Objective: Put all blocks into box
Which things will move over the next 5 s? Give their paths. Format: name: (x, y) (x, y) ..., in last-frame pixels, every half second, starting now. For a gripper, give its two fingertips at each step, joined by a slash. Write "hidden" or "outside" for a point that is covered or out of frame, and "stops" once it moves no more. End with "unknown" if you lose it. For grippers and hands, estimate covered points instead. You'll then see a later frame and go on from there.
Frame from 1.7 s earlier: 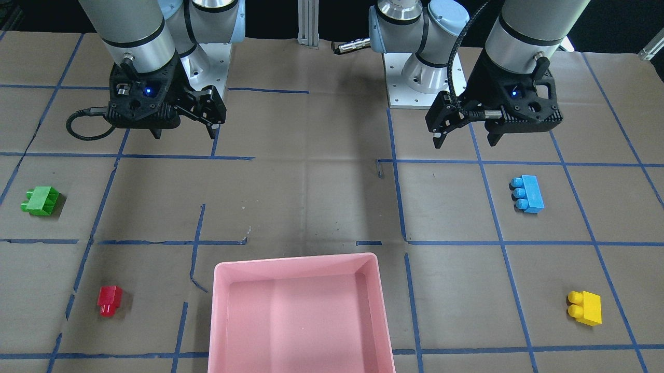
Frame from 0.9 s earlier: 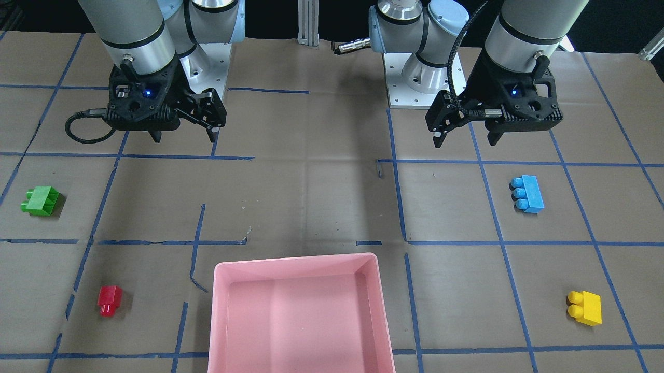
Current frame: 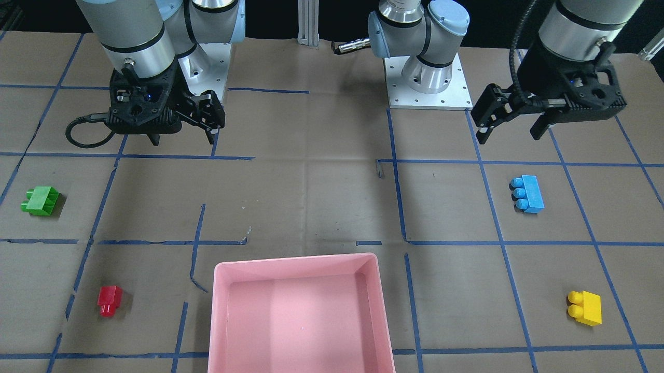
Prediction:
blue block: (527, 194) (527, 194) (527, 194) (527, 194) (527, 194) (527, 194) (527, 194) (527, 194) (527, 194) (527, 194) (545, 195)
robot's left gripper: (533, 137)/(484, 141) (595, 136)/(549, 139) (613, 123)/(574, 122) (605, 139)/(567, 135) (598, 168)/(562, 167) (574, 190)/(542, 190) (556, 201)/(525, 201) (548, 201)/(517, 201) (545, 200)/(515, 200) (538, 201)/(514, 200) (537, 201)/(517, 201)
robot's right gripper: (212, 142)/(161, 143) (206, 141)/(155, 143) (140, 147)/(85, 154) (50, 152)/outside (21, 184)/outside (23, 196)/outside (35, 198)/outside (42, 201)/(4, 199) (49, 204)/(12, 202) (54, 203)/(19, 201) (55, 200)/(20, 198)

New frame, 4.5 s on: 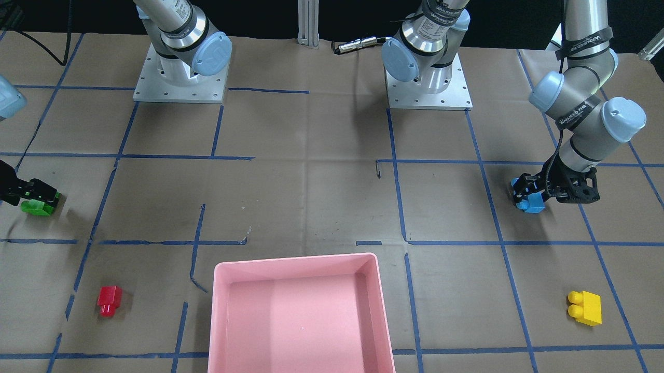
green block: (40, 201) (40, 201) (39, 201) (26, 195) (25, 196) (42, 208) (60, 221) (121, 227) (191, 251) (258, 284) (291, 306)
blue block: (527, 194) (546, 195) (565, 196) (583, 211) (547, 244) (461, 283) (375, 321) (352, 337) stops
robot's left gripper: (538, 201)/(514, 200) (537, 201)/(517, 201) (565, 205)/(543, 203) (612, 217)/(586, 215) (557, 255)/(527, 257) (422, 299)/(390, 307) (358, 317)/(327, 326) (383, 319)/(336, 334) (474, 326)/(426, 342) (579, 325)/(531, 332) (645, 314)/(599, 313)
robot's right gripper: (54, 203)/(19, 201) (55, 200)/(20, 198) (52, 199)/(24, 197) (41, 196)/(16, 195) (9, 184)/outside (1, 197)/outside (64, 217)/(31, 215) (135, 224)/(105, 221) (222, 233)/(194, 229) (285, 279)/(256, 275) (312, 293)/(281, 287)

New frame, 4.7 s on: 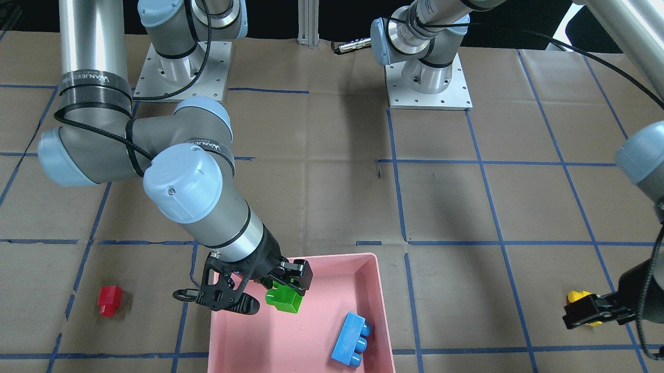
green block: (284, 296) (295, 312) (306, 328) stops
yellow block: (585, 308) (585, 308) (585, 308) (585, 308) (585, 308) (585, 308) (586, 308) (587, 309) (582, 313) (563, 321) (526, 329)
robot's left gripper: (612, 320)/(565, 324) (651, 313)/(605, 307) (629, 313)/(587, 295) (605, 317)/(567, 295) (604, 318)/(565, 298) (602, 317)/(564, 299) (596, 318)/(565, 303) (593, 317)/(568, 305) (608, 319)/(582, 307) (619, 323)/(590, 311) (526, 334)/(495, 331)
robot's right gripper: (300, 288)/(272, 283) (317, 297)/(276, 289) (304, 300)/(259, 294) (223, 286)/(172, 282) (150, 281)/(97, 280) (134, 285)/(89, 282) (134, 297)/(91, 297) (133, 299)/(91, 300) (134, 295)/(96, 296) (126, 297)/(103, 298) (123, 300)/(100, 301)

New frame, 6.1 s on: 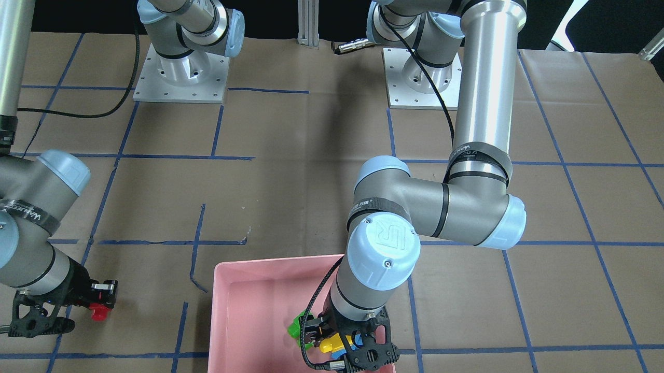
yellow block: (335, 340) (330, 350) (325, 359) stops
red block: (100, 305) (118, 296) (136, 288) (199, 290) (281, 300) (295, 307) (307, 313) stops
robot's left gripper: (347, 334)/(317, 340) (372, 316)/(325, 326) (448, 261)/(396, 266) (466, 178)/(415, 173) (501, 154)/(450, 147) (503, 150)/(452, 146) (495, 151)/(443, 148) stops
robot's right gripper: (108, 305)/(91, 306) (98, 299)/(80, 301) (122, 281)/(104, 281) (226, 281)/(210, 279) (296, 300)/(281, 296) (311, 309)/(276, 302) (305, 310)/(264, 302) (265, 286)/(219, 282) (229, 215)/(177, 214) (227, 169)/(176, 168) (224, 147)/(173, 145)

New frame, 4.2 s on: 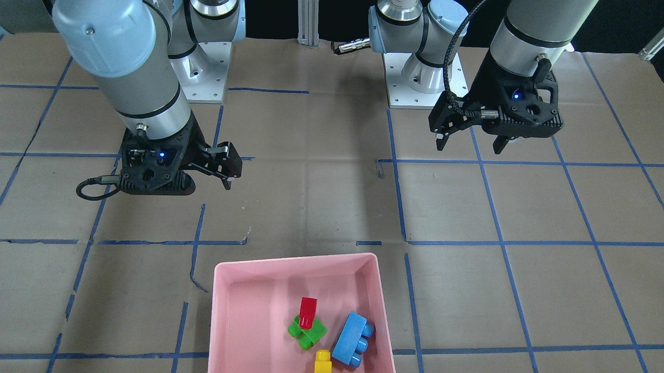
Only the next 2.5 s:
robot's right gripper: (227, 191)/(175, 190) (225, 160)/(175, 158) (222, 141)/(172, 139) (220, 132)/(170, 130) stops

